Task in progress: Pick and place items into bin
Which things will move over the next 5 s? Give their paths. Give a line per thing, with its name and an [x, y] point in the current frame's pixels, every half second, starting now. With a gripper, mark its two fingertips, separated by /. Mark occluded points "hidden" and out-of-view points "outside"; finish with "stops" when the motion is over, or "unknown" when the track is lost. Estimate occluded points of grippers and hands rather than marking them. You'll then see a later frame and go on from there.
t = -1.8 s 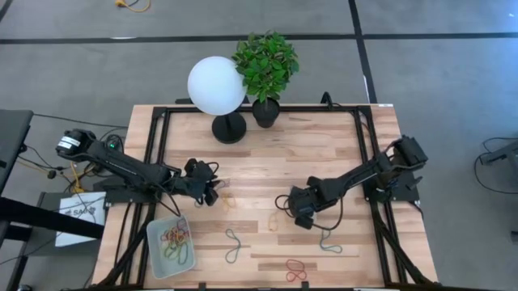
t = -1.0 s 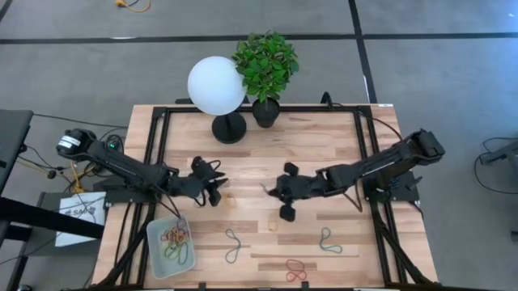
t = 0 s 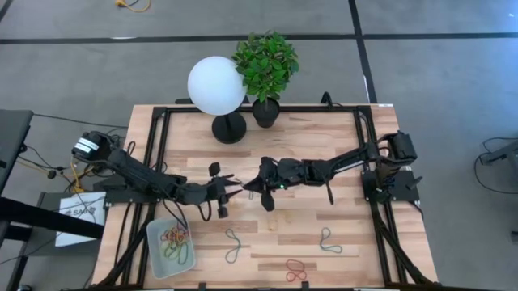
green rubber band: [247, 189] [247, 188] [245, 190] [232, 198] [197, 222] [168, 240] hidden hidden hidden hidden hidden
robot's left gripper: [242, 184]/[243, 189] [242, 181]/[244, 186] [243, 183]/[243, 184] [244, 184]/[244, 184] [226, 187]/[226, 187] [169, 232]/[169, 232] [168, 237]/[168, 237] [165, 232]/[165, 232] [166, 230]/[168, 234] [191, 220]/[193, 225] [202, 212]/[204, 217]
robot's right gripper: [244, 187]/[244, 187] [244, 189]/[244, 189] [244, 189]/[244, 188] [252, 198]/[252, 194] [262, 215]/[263, 211] [263, 219]/[264, 214] [262, 216]/[263, 212] stops

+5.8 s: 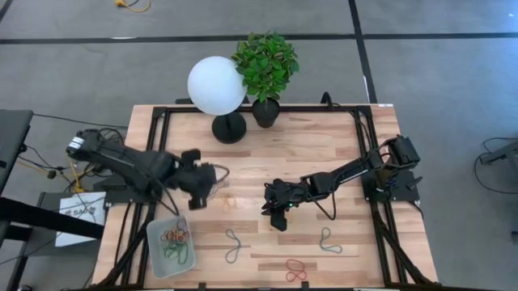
gray-purple rubber band: [211, 194] [211, 194] [211, 194] [211, 194] [211, 194] [211, 194] [211, 194] [211, 192] [211, 188] hidden [171, 236]
robot's left gripper: [207, 181]/[208, 184] [222, 182]/[222, 184] [223, 176]/[223, 179] [215, 181]/[216, 183] [218, 180]/[219, 182] [216, 185]/[217, 187] [216, 183]/[217, 185] [223, 185]/[223, 185] [211, 192]/[211, 192] [182, 222]/[182, 222] [163, 233]/[163, 233]
robot's right gripper: [262, 214]/[262, 209] [261, 214]/[262, 209] [260, 213]/[260, 209] [256, 208]/[257, 203] [256, 204]/[257, 200] stops

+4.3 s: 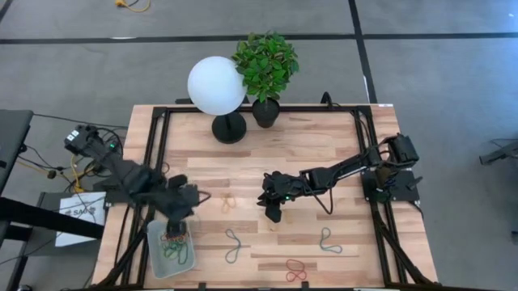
robot's left gripper: [195, 213]/[195, 213] [167, 230]/[167, 230] [161, 242]/[161, 242] [162, 232]/[162, 232] [169, 230]/[171, 234] [199, 214]/[200, 219] [214, 171]/[217, 176] [213, 161]/[215, 165] [214, 169]/[217, 173] stops
robot's right gripper: [257, 203]/[258, 199] [257, 203]/[258, 199] [257, 203]/[258, 199] [257, 203]/[258, 199] [257, 203]/[258, 199] [257, 200]/[258, 196] [260, 198]/[261, 194] [297, 212]/[299, 208] [324, 231]/[326, 227] [328, 231]/[330, 227] [329, 230]/[330, 228]

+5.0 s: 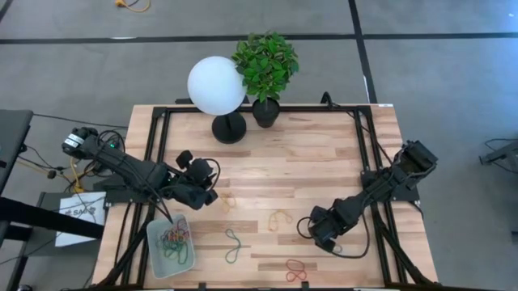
blue rubber band: [329, 242] hidden [257, 187] [240, 182] [237, 182] [237, 185] [235, 186] [233, 183] [229, 180] hidden [180, 229]
robot's left gripper: [214, 169]/[217, 173] [214, 165]/[217, 169] [225, 169]/[228, 173] [231, 175]/[233, 180] [233, 171]/[235, 176] [233, 172]/[235, 177] [236, 171]/[238, 176] [236, 174]/[237, 174] [232, 178]/[232, 178] [173, 220]/[173, 220] [170, 230]/[170, 230]
robot's right gripper: [329, 230]/[330, 228] [299, 210]/[299, 210] [256, 179]/[256, 179] [241, 173]/[241, 173] [236, 172]/[236, 172] [235, 173]/[235, 173] [233, 173]/[233, 173] [234, 176]/[234, 176] [249, 190]/[250, 186] [263, 197]/[264, 192] [262, 197]/[263, 193]

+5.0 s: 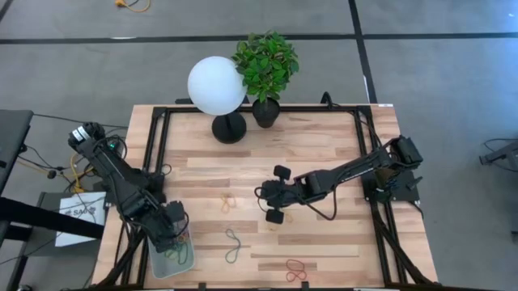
yellow rubber band: [228, 202] [228, 202] [228, 202] hidden hidden hidden hidden [180, 245] hidden hidden hidden
robot's left gripper: [170, 230]/[170, 230] [179, 223]/[180, 227] [214, 202]/[215, 207] [226, 198]/[228, 202] [227, 198]/[229, 202] [227, 201]/[227, 201] [211, 202]/[211, 202] [178, 233]/[178, 233] [165, 249]/[165, 249] [164, 241]/[164, 242] [178, 230]/[178, 235]
robot's right gripper: [262, 197]/[263, 193] [262, 197]/[263, 193] [261, 201]/[262, 197] [266, 207]/[267, 203] [267, 207]/[268, 203] [267, 207]/[268, 203] [267, 207]/[268, 203] [267, 207]/[268, 203] [267, 207]/[268, 203] [267, 207]/[268, 203] [272, 207]/[273, 202]

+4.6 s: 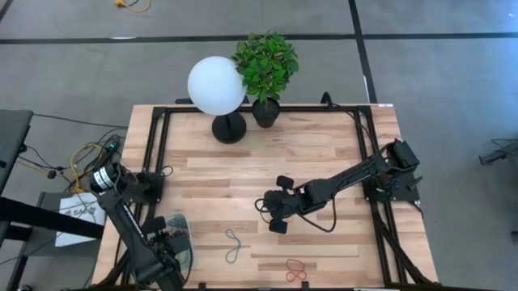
yellow rubber band: hidden hidden hidden [279, 219] [274, 211] [269, 202] [265, 198] [264, 199] [262, 199] [258, 196] [241, 193]
robot's left gripper: [164, 241]/[165, 243] [182, 229]/[183, 235] [198, 185]/[200, 191] [226, 201]/[227, 206] [242, 192]/[242, 197] [242, 188]/[243, 193] [259, 194]/[259, 199] [265, 193]/[265, 198] [262, 195]/[262, 200] [261, 193]/[261, 193] [249, 180]/[250, 180]
robot's right gripper: [267, 207]/[268, 203] [277, 205]/[277, 201] [301, 184]/[303, 179] [294, 224]/[294, 220] [288, 216]/[289, 212] [276, 206]/[276, 206] [260, 195]/[260, 195] [261, 197]/[261, 196] [262, 195]/[262, 195] [266, 197]/[266, 196] [268, 200]/[269, 196]

